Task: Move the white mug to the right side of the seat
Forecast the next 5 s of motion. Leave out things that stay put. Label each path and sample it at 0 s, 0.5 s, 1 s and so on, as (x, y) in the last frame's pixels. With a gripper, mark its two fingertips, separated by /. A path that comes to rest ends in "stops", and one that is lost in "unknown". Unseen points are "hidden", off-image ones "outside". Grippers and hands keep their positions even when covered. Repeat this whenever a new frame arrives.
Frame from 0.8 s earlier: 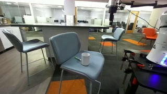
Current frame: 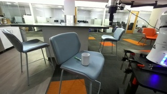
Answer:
white mug: (86, 59) (86, 59) (86, 59) (86, 59) (85, 59) (85, 59) (84, 58) (85, 56) (87, 53) (88, 53) (86, 53)
gripper: (111, 25)/(110, 25) (104, 32)/(102, 32) (97, 43)/(92, 44) (94, 50)/(89, 51) (92, 54)/(87, 54) (89, 56)/(86, 56) (87, 56)/(86, 56) (87, 53)/(87, 53) (90, 50)/(89, 51) (90, 50)/(90, 50) (88, 50)/(88, 51)

